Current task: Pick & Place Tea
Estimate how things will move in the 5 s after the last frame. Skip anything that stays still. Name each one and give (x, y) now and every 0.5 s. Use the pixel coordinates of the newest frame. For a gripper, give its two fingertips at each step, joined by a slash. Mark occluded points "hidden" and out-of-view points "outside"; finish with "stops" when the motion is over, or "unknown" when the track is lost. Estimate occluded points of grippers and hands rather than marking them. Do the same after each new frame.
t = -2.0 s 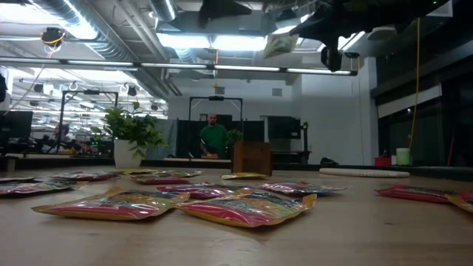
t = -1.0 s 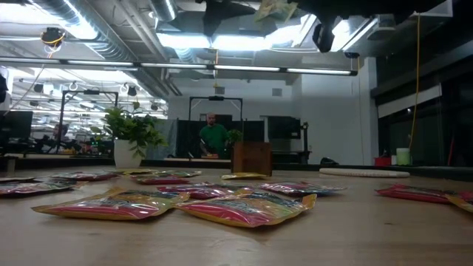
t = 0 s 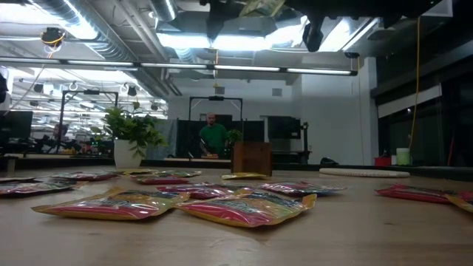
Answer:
yellow tea packet: (263, 5) (263, 4) (263, 3) (263, 3) (263, 3) (264, 5) (260, 3) (256, 26) (245, 57) (247, 83) (249, 111)
robot's left gripper: (260, 12)/outside (260, 6)/outside outside outside (258, 8)/outside outside outside (253, 21)/(253, 21) (238, 51)/(238, 51) (245, 71)/(246, 71) (242, 100)/(242, 100)
robot's right gripper: outside/(276, 0) outside outside outside outside (278, 1)/(278, 2) (278, 1)/(278, 2) outside stops

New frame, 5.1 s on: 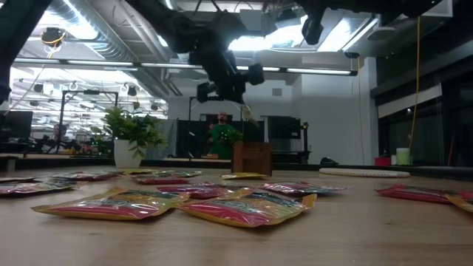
yellow tea packet: (249, 116) (243, 130) (240, 133) (239, 137) (238, 139) (238, 139) (241, 143) (242, 146) (242, 146) (244, 147) (246, 149)
robot's left gripper: (243, 103)/(243, 103) (239, 120)/(239, 120) (236, 122)/(236, 122) (235, 128)/(235, 128) (234, 129)/(235, 129) (234, 129)/(235, 129) (234, 131)/(238, 129) (234, 132)/(243, 130) (232, 126)/(240, 124) (235, 134)/(243, 130) (231, 138)/(239, 135)

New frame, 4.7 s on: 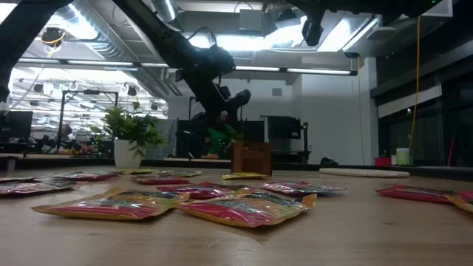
robot's left gripper: (232, 137)/(239, 134) (232, 136)/(240, 133) (238, 134)/(245, 130) (246, 125)/(251, 122) (242, 126)/(242, 129) (239, 119)/(241, 123) (237, 107)/(243, 106) (238, 125)/(246, 123) (240, 127)/(248, 124) (236, 132)/(244, 130) (241, 148)/(249, 146)
robot's right gripper: outside outside outside outside/(276, 2) outside/(276, 5) stops

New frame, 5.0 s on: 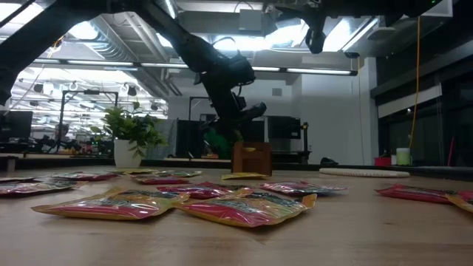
yellow tea packet: (248, 149) (246, 149) (247, 136) (244, 133) (237, 136) (236, 140) (237, 141) (237, 143) (237, 146) (238, 147) hidden
robot's left gripper: (241, 148)/(249, 146) (245, 147)/(246, 146) (248, 131)/(248, 131) (242, 121)/(242, 121) (233, 132)/(233, 132) (234, 131)/(234, 131) (232, 135)/(232, 134) (235, 138)/(235, 138) (234, 139)/(236, 138) (234, 141)/(243, 138) (238, 136)/(248, 133)

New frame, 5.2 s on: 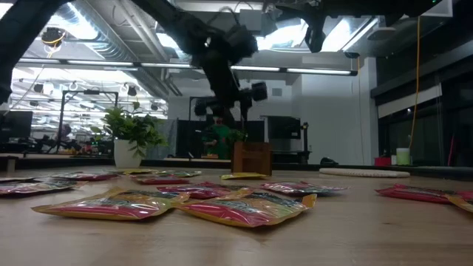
robot's left gripper: (237, 122)/(247, 120) (226, 113)/(236, 112) (231, 97)/(241, 95) (235, 74)/(244, 69) (244, 56)/(250, 48) (203, 64)/(206, 56) (165, 94)/(164, 83) (141, 104)/(142, 99) (163, 95)/(166, 88) (192, 97)/(195, 88) (214, 127)/(215, 123)
robot's right gripper: outside/(275, 8) outside/(275, 8) (278, 3)/(276, 16) (278, 4)/(277, 17) (278, 5)/(277, 18) (278, 8)/(277, 21) (278, 11)/(277, 23) (280, 26)/(280, 38) (286, 45)/(288, 57) (285, 60)/(287, 72) (285, 66)/(287, 77)

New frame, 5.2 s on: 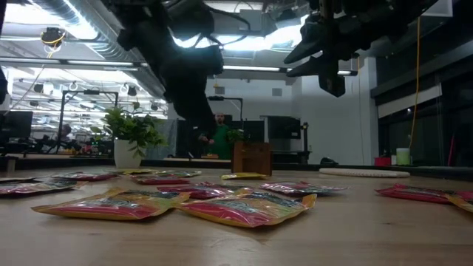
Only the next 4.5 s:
yellow tea packet: (245, 176) (245, 176) (245, 176) (245, 176) (242, 174) (250, 171) (252, 171) stops
robot's left gripper: (214, 133)/(215, 129) (228, 140)/(228, 140) (225, 162)/(225, 162) (224, 162)/(224, 162) (221, 176)/(221, 176) (223, 179)/(223, 179) (226, 178)/(226, 178) (227, 178)/(227, 178) (231, 177)/(231, 177) (231, 177)/(231, 177)
robot's right gripper: (285, 66)/(288, 77) (285, 69)/(288, 80) (285, 70)/(288, 81) (286, 71)/(289, 82) (286, 73)/(289, 84) (288, 74)/(292, 85) (296, 87)/(304, 97) (291, 118)/(314, 139) (276, 142)/(300, 164) (268, 156)/(292, 177)

